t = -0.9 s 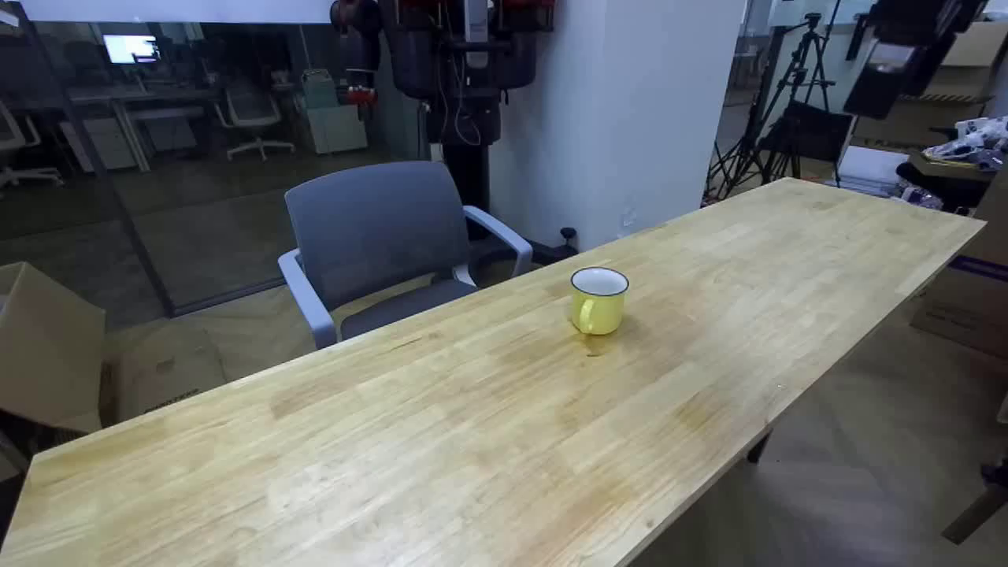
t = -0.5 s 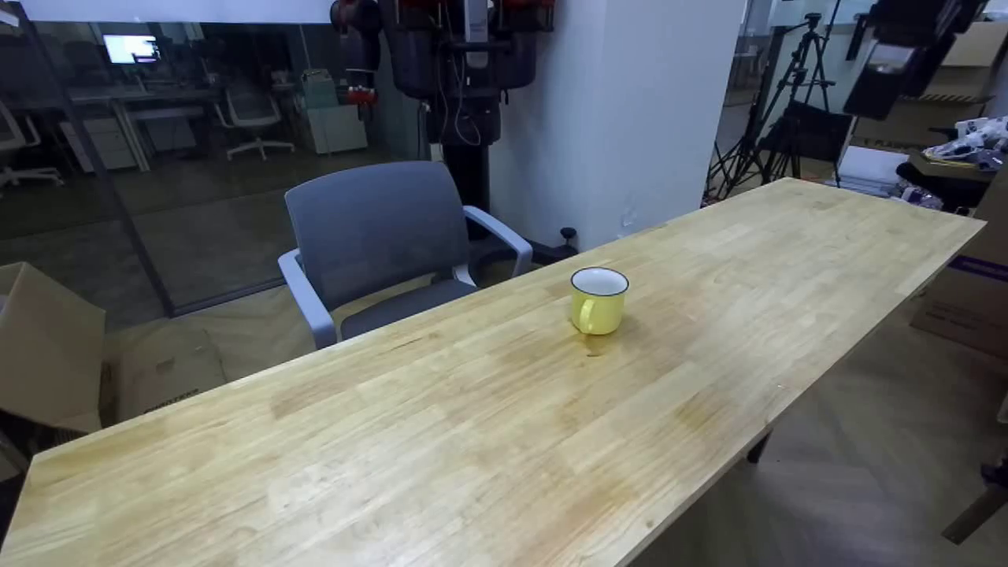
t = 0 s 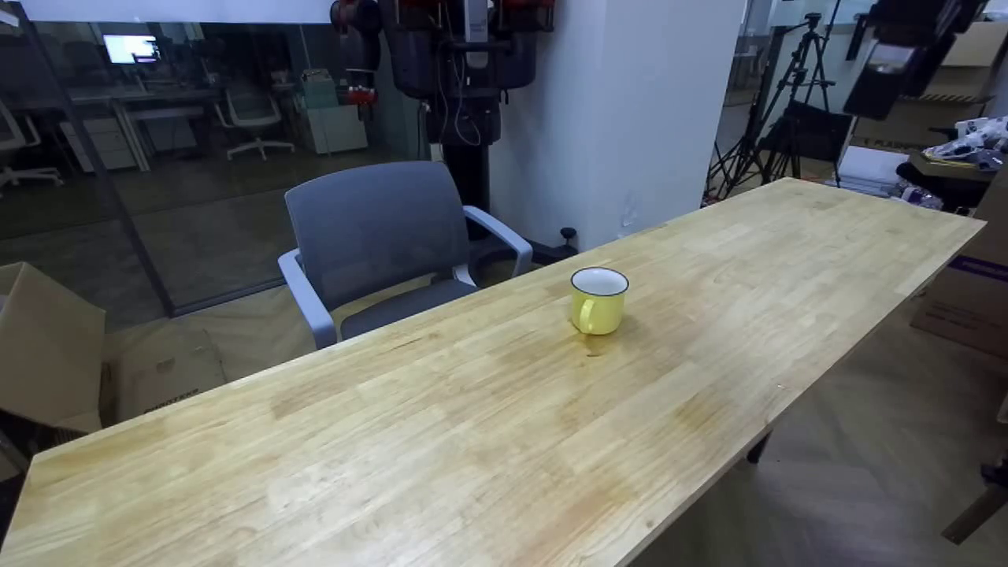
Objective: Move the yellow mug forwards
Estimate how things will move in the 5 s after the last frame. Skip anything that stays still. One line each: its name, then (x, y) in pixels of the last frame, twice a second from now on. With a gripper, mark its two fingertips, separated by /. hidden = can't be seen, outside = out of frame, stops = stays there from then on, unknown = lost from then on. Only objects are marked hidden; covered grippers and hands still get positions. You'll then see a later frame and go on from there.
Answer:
gripper: (900, 95)/(864, 115) (849, 107)/(799, 120) (811, 178)/(755, 189) (786, 187)/(724, 189) (698, 210)/(641, 200) (686, 243)/(632, 237) (676, 249)/(622, 245) (659, 275)/(604, 272) (668, 276)/(615, 273) (669, 279)/(616, 277) (668, 293)/(616, 293)

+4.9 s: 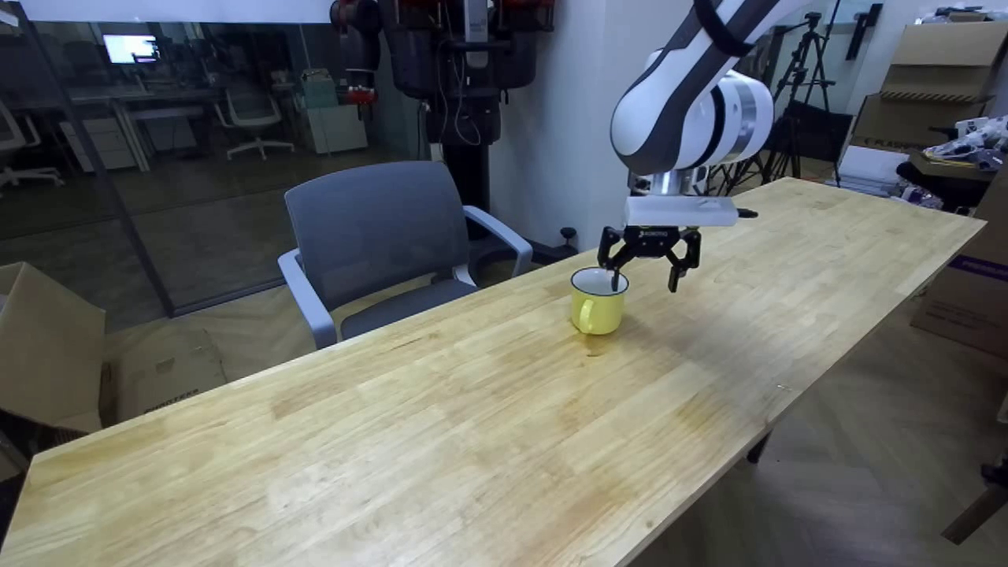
yellow mug: (599, 301) (599, 301) (597, 300) (588, 291) (590, 292) (592, 293) (600, 300) (615, 319) (630, 337) (640, 348) (645, 350)
gripper: (669, 290)/(616, 288) (658, 297)/(609, 295) (633, 299)/(606, 298) (613, 297)/(608, 297) (613, 297)/(608, 297) (615, 298)/(610, 298) (632, 301)/(627, 300) (665, 321)/(659, 320) (668, 352)/(662, 351) (672, 357)/(665, 356) (705, 369)/(672, 363)

